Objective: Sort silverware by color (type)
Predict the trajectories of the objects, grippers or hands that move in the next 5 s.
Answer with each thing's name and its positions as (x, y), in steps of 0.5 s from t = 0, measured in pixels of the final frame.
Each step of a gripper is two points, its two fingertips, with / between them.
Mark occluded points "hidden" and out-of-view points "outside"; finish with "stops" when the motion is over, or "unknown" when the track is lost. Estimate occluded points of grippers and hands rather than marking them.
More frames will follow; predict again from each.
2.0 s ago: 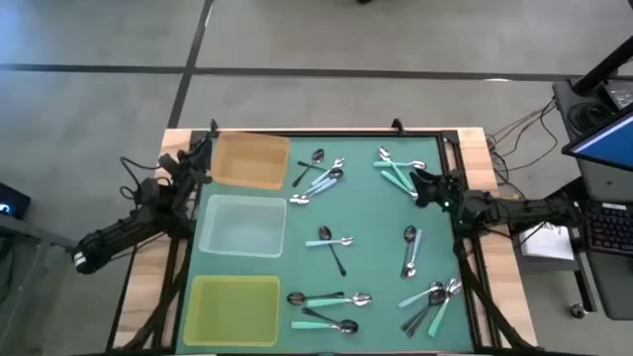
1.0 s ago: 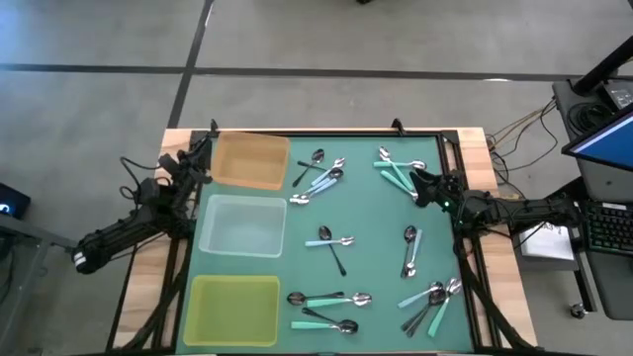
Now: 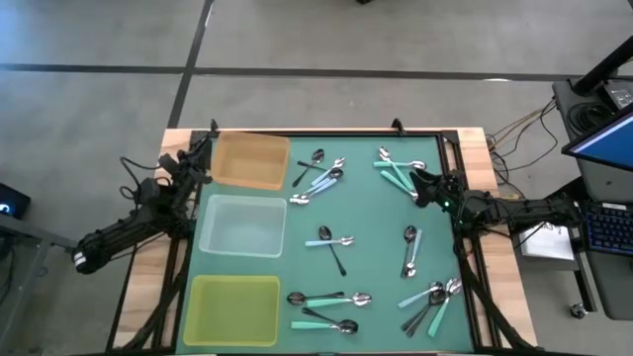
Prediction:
green-handled spoon: (404, 189) (404, 189) (404, 189) (404, 189) (404, 189) (404, 189) (404, 189) (404, 189) (403, 190) (401, 193) (392, 197)
robot's right gripper: (405, 176)/(412, 172) (405, 176)/(412, 172) (405, 176)/(412, 172) (406, 175)/(413, 171) (405, 175)/(411, 172) (407, 172)/(416, 166) (405, 176)/(417, 174) (402, 183)/(413, 182) (399, 178)/(411, 176) (402, 180)/(404, 179) (394, 168)/(397, 167)

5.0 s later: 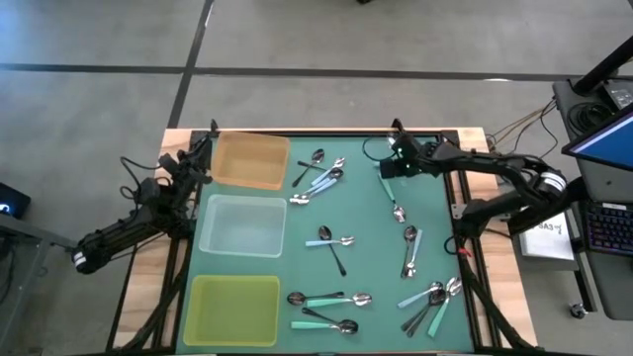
green-handled spoon: (397, 156) (389, 140) (386, 133) (381, 129) (366, 128) (340, 126) (306, 123) (288, 121) (286, 122) (287, 123) (283, 127)
robot's left gripper: (210, 139)/(211, 141) (210, 139)/(211, 141) (204, 136)/(206, 137) (199, 135)/(201, 135) (213, 140)/(213, 140) (246, 140)/(247, 142) (263, 148)/(266, 151) (280, 146)/(283, 149) (296, 138)/(301, 143) (297, 139)/(299, 142) (291, 139)/(292, 140)
robot's right gripper: (394, 168)/(397, 167) (384, 151)/(386, 151) (380, 145)/(382, 145) (378, 141)/(380, 141) (361, 143)/(363, 143) (333, 144)/(334, 143) (302, 138)/(304, 136) (288, 134)/(290, 132) (288, 133)/(290, 131) (286, 135)/(288, 133) (290, 135)/(293, 132)

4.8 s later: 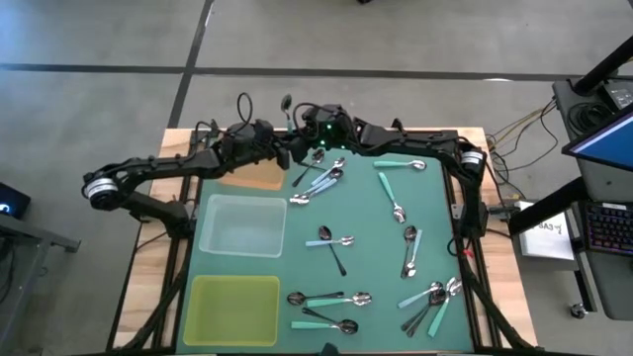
green-handled spoon: (290, 124) (273, 132) (244, 155) (246, 159) stops
green-handled spoon: (392, 197) (392, 197) (392, 197) (392, 197) (392, 197) (392, 197) (367, 183) (322, 152) (305, 138) (302, 138) (299, 139)
robot's left gripper: (296, 140)/(297, 141) (270, 148)/(272, 149) (239, 160)/(242, 164) (238, 158)/(243, 165) (247, 133)/(253, 140) (255, 135)/(260, 141) (263, 153)/(266, 157) (270, 153)/(271, 157) (281, 141)/(283, 147) (296, 139)/(298, 146) (300, 138)/(301, 144)
robot's right gripper: (286, 135)/(288, 133) (314, 134)/(320, 129) (356, 149)/(362, 145) (377, 163)/(384, 157) (385, 187)/(392, 182) (383, 189)/(386, 187) (366, 178)/(368, 176) (308, 136)/(310, 135) (295, 134)/(296, 132) (291, 129)/(293, 127) (289, 134)/(291, 132)

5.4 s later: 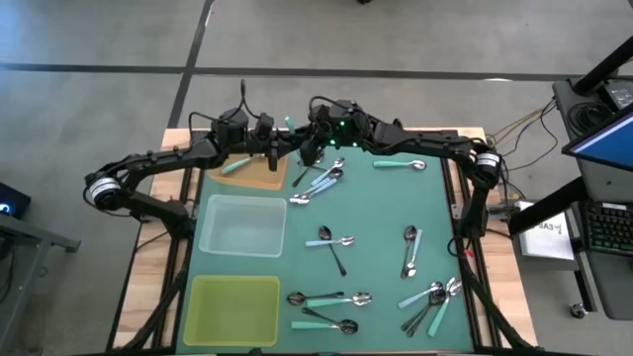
green-handled spoon: (298, 140) (274, 144) (253, 165) (254, 177) stops
blue-handled spoon: (414, 253) (414, 253) (414, 253) (414, 253) (414, 253) (414, 253) (408, 253) (403, 249) (399, 247) stops
black spoon: (408, 251) (408, 251) (408, 251) (408, 251) (408, 251) (408, 251) (393, 250) (388, 249) stops
robot's left gripper: (300, 142)/(301, 143) (274, 147)/(275, 149) (246, 150)/(249, 157) (249, 152)/(254, 160) (260, 146)/(264, 153) (257, 127)/(260, 133) (258, 119)/(261, 124) (253, 120)/(254, 126) stops
robot's right gripper: (289, 136)/(291, 132) (312, 139)/(318, 131) (350, 155)/(358, 148) (379, 198)/(390, 192) (394, 237)/(405, 231) (401, 252)/(412, 249) (398, 257)/(406, 255) (398, 251)/(404, 249) stops

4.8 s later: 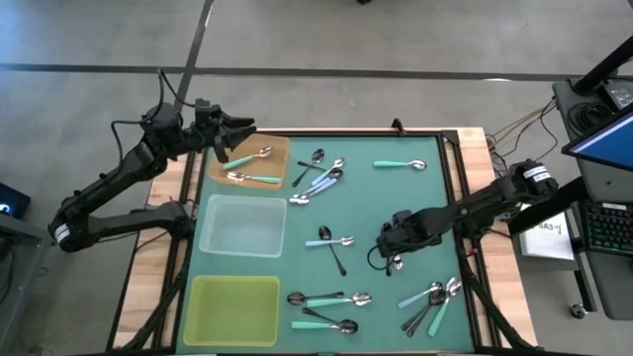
blue-handled spoon: (398, 246) (398, 246) (395, 246) (372, 223) (348, 213) (343, 203) (338, 201) (338, 201) (323, 206) (286, 216) (258, 225)
robot's left gripper: (254, 121)/(255, 127) (254, 121)/(256, 127) (276, 156)/(276, 161) (301, 178)/(305, 185) (322, 193)/(326, 201) (325, 187)/(330, 194) (326, 186)/(330, 193) (328, 187)/(329, 189) (320, 191)/(321, 192) (267, 201)/(268, 202) (251, 215)/(256, 219)
robot's right gripper: (398, 248)/(405, 246) (397, 248)/(404, 246) (394, 244)/(395, 244) (361, 211)/(361, 210) (346, 214)/(346, 214) (342, 202)/(342, 202) (334, 200)/(335, 199) (333, 203)/(333, 202) (340, 204)/(344, 196) (371, 205)/(377, 199) (376, 229)/(383, 224)

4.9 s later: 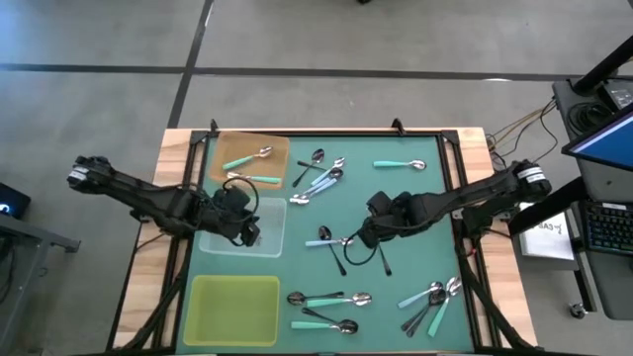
black spoon: (381, 250) (381, 250) (381, 250) (381, 250) (380, 251) (380, 251) (353, 232) (326, 212) (299, 193) (297, 196) (296, 199)
robot's left gripper: (255, 215)/(259, 218) (232, 208)/(238, 213) (238, 200)/(244, 204) (242, 201)/(248, 205) (243, 201)/(249, 205) (244, 201)/(250, 205) (271, 206)/(277, 210) (289, 208)/(294, 211) (293, 202)/(299, 207) (295, 200)/(301, 205) (294, 196)/(300, 201)
robot's right gripper: (373, 222)/(379, 216) (385, 248)/(393, 243) (388, 248)/(390, 246) (386, 244)/(389, 241) (375, 249)/(379, 246) (380, 249)/(381, 248) (358, 231)/(358, 231) (309, 193)/(309, 193) (298, 190)/(298, 190) (293, 192)/(293, 192) (289, 197)/(289, 197)

